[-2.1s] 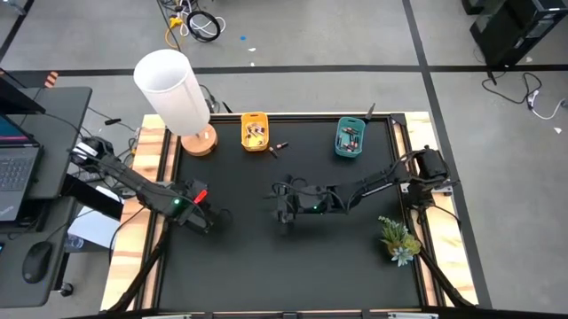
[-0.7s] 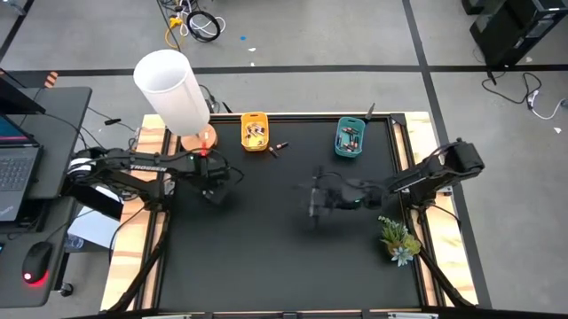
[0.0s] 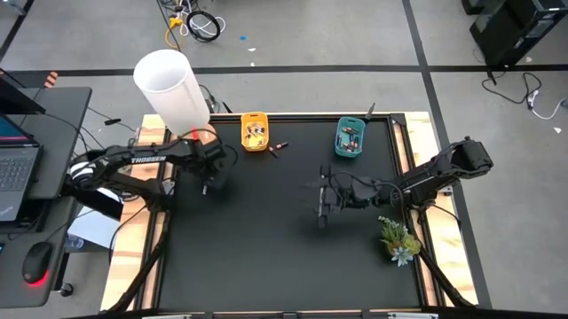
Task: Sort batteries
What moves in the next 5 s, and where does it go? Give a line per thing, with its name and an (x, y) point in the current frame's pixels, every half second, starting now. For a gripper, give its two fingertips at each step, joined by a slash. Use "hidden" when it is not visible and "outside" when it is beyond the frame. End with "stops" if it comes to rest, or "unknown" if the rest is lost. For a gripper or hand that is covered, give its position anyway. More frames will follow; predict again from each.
left gripper: (200, 185)/(212, 189) (200, 186)/(211, 190) (200, 187)/(211, 190) (201, 188)/(210, 191) (203, 189)/(208, 191) (207, 188)/(211, 190) (221, 180)/(225, 183) (232, 164)/(236, 166) (243, 147)/(246, 150) (252, 135)/(256, 138) (257, 135)/(263, 141)
right gripper: (301, 187)/(301, 184) (299, 185)/(299, 183) (298, 184)/(298, 183) (298, 186)/(298, 184) (298, 187)/(298, 185) (297, 185)/(297, 183) (292, 183)/(292, 180) (291, 189)/(291, 183) (289, 195)/(289, 186) stops

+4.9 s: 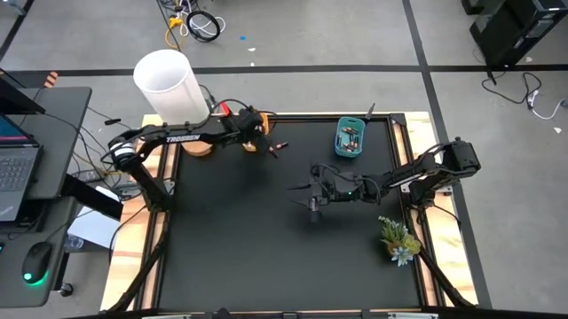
left gripper: (253, 130)/(260, 136) (272, 152)/(277, 159) (294, 197)/(292, 204) (264, 179)/(264, 187) (259, 167)/(261, 171) (263, 162)/(264, 165) (264, 173)/(264, 175) (265, 175)/(266, 177) (266, 176)/(267, 179) stops
right gripper: (288, 199)/(287, 189) (292, 199)/(290, 187) (294, 185)/(296, 175) (277, 173)/(280, 164) (269, 158)/(275, 150) (270, 157)/(276, 149) (269, 156)/(275, 149) (268, 156)/(275, 149) (268, 155)/(273, 150) (267, 155)/(271, 152) (275, 159)/(278, 156)

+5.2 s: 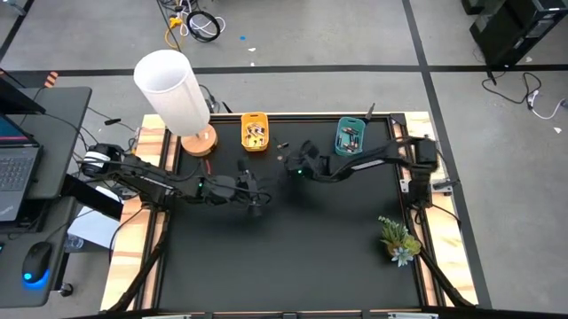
black and copper battery: (282, 160) (348, 132) (347, 131) (348, 133) (346, 132) hidden hidden hidden hidden hidden hidden
left gripper: (271, 178)/(272, 180) (272, 179)/(272, 181) (273, 181)/(273, 183) (270, 179)/(270, 193) (288, 183)/(287, 191) (286, 189)/(284, 197) (278, 196)/(276, 205) (270, 202)/(268, 214) (269, 203)/(267, 214) (270, 203)/(269, 213) (274, 204)/(273, 211)
right gripper: (280, 162)/(283, 159) (345, 132)/(350, 131) (344, 130)/(349, 130) (345, 132)/(350, 132) (344, 131)/(348, 132) (344, 132)/(348, 133) (345, 133)/(349, 134) (345, 134)/(350, 135) (343, 135)/(350, 138) (340, 144)/(349, 146) (335, 161)/(344, 163)

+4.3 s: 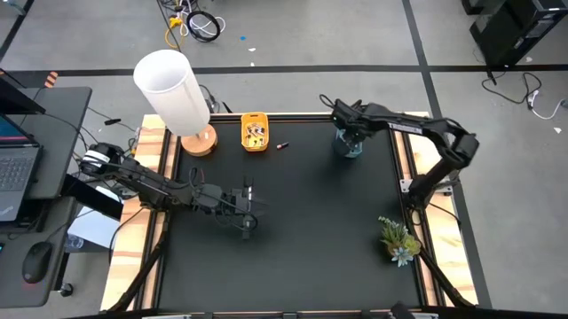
left gripper: (269, 203)/(267, 214) (272, 204)/(271, 212) (276, 205)/(275, 210) (266, 209)/(265, 215) (256, 214)/(255, 220) (248, 198)/(248, 204) (250, 189)/(251, 194) (251, 175)/(253, 179) (250, 168)/(252, 173) stops
right gripper: (342, 136)/(351, 139) (337, 154)/(346, 156) (332, 172)/(341, 173) (320, 179)/(329, 181) (309, 185)/(318, 189) (296, 149)/(304, 152) (293, 145)/(301, 147) (286, 143)/(295, 146) (282, 143)/(291, 146) stops

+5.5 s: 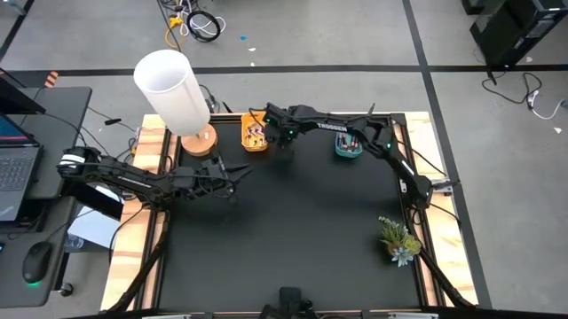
left gripper: (249, 165)/(252, 170) (249, 165)/(252, 170) (249, 165)/(252, 170) (249, 165)/(252, 170) (250, 166)/(252, 171) (251, 167)/(253, 172) (252, 169)/(253, 174) (250, 172)/(251, 176) (233, 171)/(234, 176) (225, 163)/(225, 168) (225, 163)/(225, 168)
right gripper: (278, 142)/(286, 149) (279, 143)/(284, 148) (280, 144)/(284, 148) (281, 144)/(285, 148) (290, 140)/(294, 144) (312, 140)/(317, 144) (334, 140)/(340, 144) (345, 139)/(352, 142) (330, 140)/(335, 134) (335, 157)/(340, 148) (335, 157)/(340, 148)

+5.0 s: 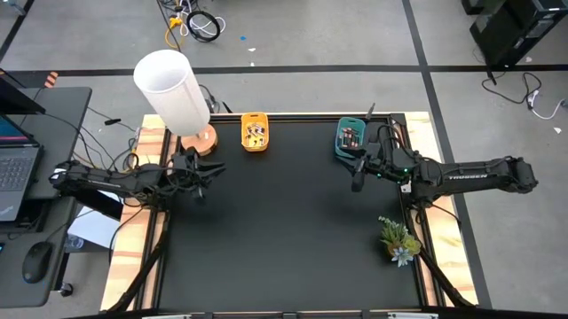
left gripper: (225, 163)/(225, 168) (225, 163)/(225, 168) (225, 163)/(225, 168) (225, 163)/(225, 168) (225, 163)/(225, 168) (225, 163)/(225, 168) (220, 162)/(222, 167) (223, 170)/(224, 175) (222, 175)/(223, 181) stops
right gripper: (335, 157)/(340, 148) (346, 158)/(351, 147) (351, 177)/(353, 166) (356, 196)/(355, 185) stops

